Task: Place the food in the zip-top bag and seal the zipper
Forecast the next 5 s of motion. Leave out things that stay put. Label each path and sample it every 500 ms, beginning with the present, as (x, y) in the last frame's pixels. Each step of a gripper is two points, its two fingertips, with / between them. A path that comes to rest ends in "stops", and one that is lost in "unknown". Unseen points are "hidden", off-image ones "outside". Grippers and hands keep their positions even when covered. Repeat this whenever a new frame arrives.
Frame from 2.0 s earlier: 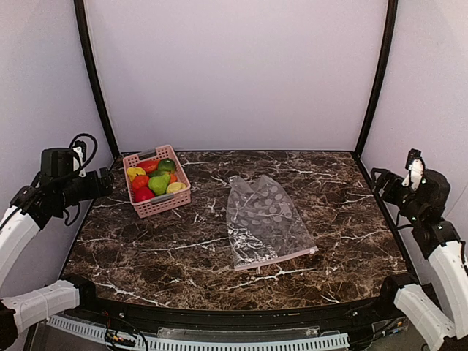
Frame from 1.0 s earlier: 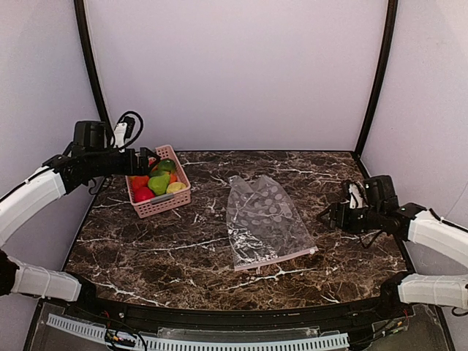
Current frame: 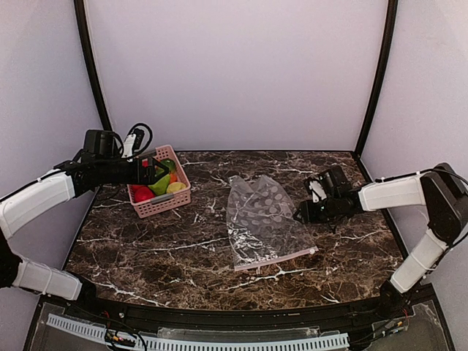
clear dotted zip-top bag: (265, 223) (265, 222) (260, 222) (255, 217) (252, 209) (260, 198) (267, 186) (274, 184) (281, 199) (285, 217) (281, 242)
left gripper: (169, 170)/(167, 173) (171, 170)/(170, 173) (179, 173)/(178, 178) (210, 203)/(209, 207) (207, 188)/(218, 209) (229, 196)/(238, 215) (253, 206)/(259, 222) (266, 211)/(270, 224) (262, 209)/(264, 215) (257, 211)/(257, 214) (248, 232)/(247, 235)
right gripper: (296, 211)/(294, 218) (293, 211)/(290, 217) (292, 208)/(291, 211) (285, 198)/(285, 201) (269, 185)/(269, 188) (274, 173)/(274, 176) (279, 162)/(279, 165) (284, 155)/(284, 158) (292, 156)/(292, 160) (297, 161)/(296, 166) (279, 180)/(277, 191)

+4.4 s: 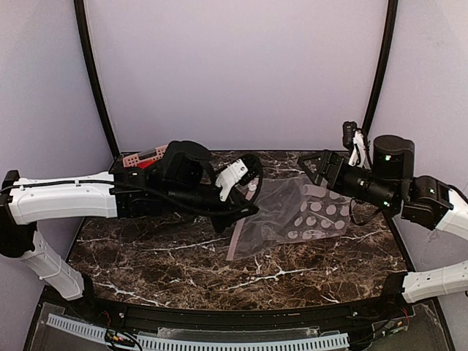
clear dotted zip-top bag: (285, 214) (282, 238) (278, 263) stops
left gripper: (258, 208)/(258, 211) (249, 230)/(248, 232) (240, 251)/(238, 253) (237, 251)/(236, 254) (237, 251)/(235, 254) (231, 222)/(228, 240) (232, 202)/(230, 222) (235, 208)/(234, 220) (236, 214)/(235, 222) (236, 218)/(235, 222) (236, 219)/(236, 222)
right gripper: (299, 158)/(298, 162) (282, 178)/(280, 188) (264, 198)/(261, 213) (252, 214)/(249, 228) (244, 220)/(241, 230) (242, 221)/(240, 226) stops

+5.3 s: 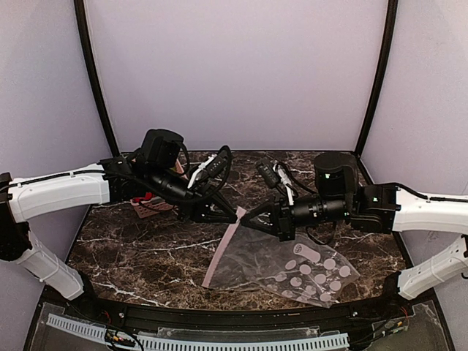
clear dotted zip-top bag: (278, 263) (278, 263) (279, 260) (279, 255) (278, 249) (277, 246) (278, 245) (279, 245) (282, 245) (285, 244) (288, 239)
right gripper: (241, 220)/(241, 223) (241, 219)/(241, 222) (243, 214)/(243, 218) (245, 209)/(245, 213) (249, 202)/(249, 205) (253, 196)/(253, 199) (257, 193)/(257, 196) (262, 191)/(262, 194) (267, 189)/(267, 192) (272, 186)/(272, 189) (279, 180)/(279, 183)

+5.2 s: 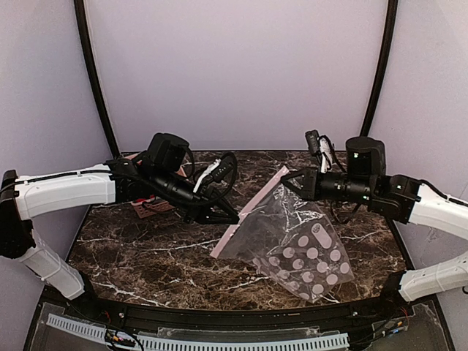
clear dotted zip-top bag: (289, 238) (294, 227) (297, 224) (300, 222) (302, 222) (301, 212) (299, 225) (298, 236) (298, 238) (296, 237) (293, 234)
left gripper: (239, 219)/(238, 222) (239, 219)/(238, 223) (239, 221)/(238, 225) (238, 223)/(237, 227) (238, 224)/(236, 228) (240, 219)/(237, 231) (243, 196)/(244, 207) (260, 222)/(258, 230) (263, 226)/(262, 232) (262, 226)/(259, 233) (259, 219)/(255, 227)
right gripper: (281, 178)/(281, 181) (289, 169)/(289, 172) (293, 165)/(293, 168) (297, 163)/(297, 166) (300, 162)/(300, 165) (292, 159)/(292, 162) (293, 174)/(293, 177) (293, 190)/(293, 194) (292, 193)/(292, 197) (291, 194)/(291, 197) (286, 172)/(286, 188)

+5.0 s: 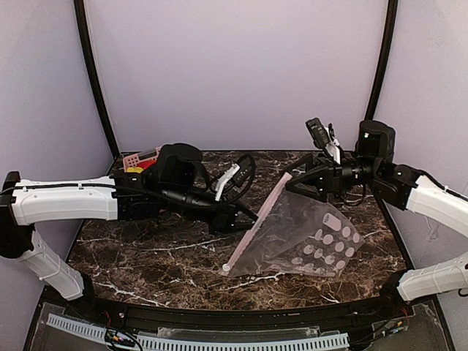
clear dotted zip-top bag: (292, 234) (265, 194) (221, 190) (222, 193) (224, 193) (229, 189) (236, 187) (255, 196) (262, 205) (258, 209) (257, 207)
left gripper: (259, 219)/(254, 227) (236, 184)/(234, 190) (237, 179)/(235, 182) (238, 185)/(236, 188) (237, 185)/(236, 188) (225, 180)/(224, 182) (216, 177)/(215, 180) (229, 191)/(228, 194) (229, 203)/(228, 206) (214, 207)/(214, 210) (225, 209)/(224, 213)
right gripper: (286, 170)/(286, 187) (279, 157)/(279, 163) (243, 171)/(244, 175) (235, 172)/(235, 175) (241, 176)/(241, 179) (249, 175)/(249, 178) (256, 177)/(256, 179) (254, 188)/(255, 190) (249, 199)/(252, 201) (245, 202)/(247, 204) (245, 202)/(247, 204)

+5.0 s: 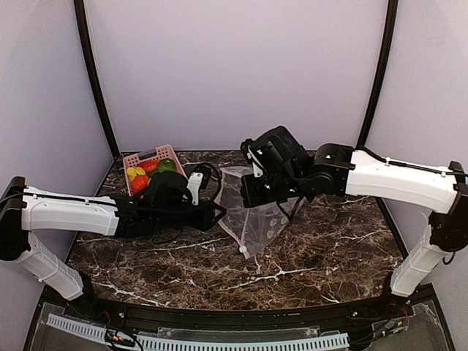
left gripper: (226, 209)/(224, 214) (234, 207)/(233, 211) (200, 194)/(198, 199) (171, 184)/(168, 190) (160, 184)/(155, 193) (152, 187)/(145, 195) (154, 195)/(138, 197) (154, 197)/(136, 196) (154, 197)/(135, 195) (153, 197)/(135, 195) (150, 189)/(134, 188)
right gripper: (245, 202)/(247, 204) (244, 203)/(246, 205) (243, 201)/(245, 203) (242, 199)/(244, 201) (240, 197)/(242, 200) (237, 195)/(239, 198) (235, 194)/(237, 197) (234, 195)/(236, 198) stops

